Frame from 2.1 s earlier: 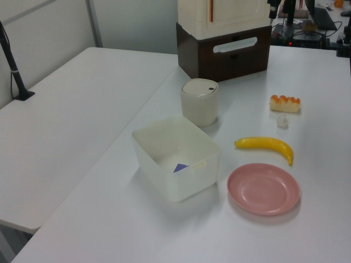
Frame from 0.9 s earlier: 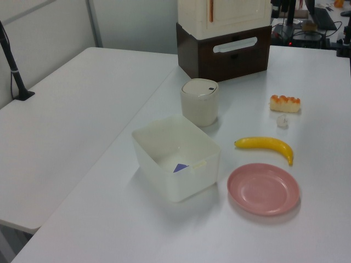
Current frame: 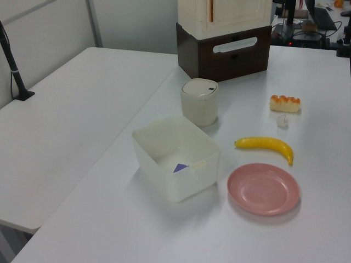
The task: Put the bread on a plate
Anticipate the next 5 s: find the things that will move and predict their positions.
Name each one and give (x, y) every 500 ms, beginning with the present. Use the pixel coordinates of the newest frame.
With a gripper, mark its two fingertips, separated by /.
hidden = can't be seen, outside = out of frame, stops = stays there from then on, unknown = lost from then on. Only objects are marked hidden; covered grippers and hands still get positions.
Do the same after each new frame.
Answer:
bread loaf: (285, 104) (285, 104) (285, 104) (285, 104) (285, 104) (285, 104) (285, 104) (285, 104) (285, 104) (283, 101) (276, 105)
gripper: (288, 9)/(279, 15) (289, 10)/(281, 16) (290, 7)/(281, 13) (298, 10)/(290, 19) (301, 27)/(296, 38) (299, 54)/(296, 66) (291, 76)/(291, 89) (289, 87)/(290, 100) (290, 96)/(292, 107) (289, 99)/(289, 102) (277, 81)/(278, 83)

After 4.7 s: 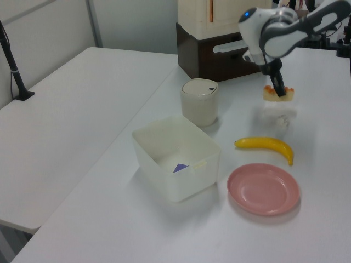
bread loaf: (278, 94) (275, 111) (275, 132) (284, 158) (295, 163) (290, 168) (292, 168) (289, 165) (284, 161) (278, 158) (266, 149)
gripper: (285, 93)/(285, 96) (276, 89)/(278, 91) (282, 132)/(283, 134) (283, 147)/(288, 156) (277, 138)/(289, 160) (281, 139)/(292, 161) (292, 145)/(305, 167) (295, 148)/(304, 164) (295, 155)/(295, 156) (289, 153)/(289, 154) (279, 146)/(279, 146)

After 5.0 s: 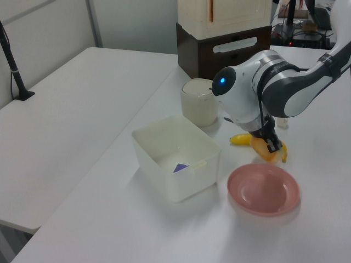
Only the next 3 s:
bread loaf: (266, 149) (263, 156) (261, 172) (265, 175) (268, 176) stops
gripper: (279, 146)/(279, 147) (276, 153)/(276, 154) (280, 168)/(282, 175) (267, 139)/(272, 164) (266, 44)/(254, 58) (287, 12)/(275, 18) (291, 4)/(278, 10)

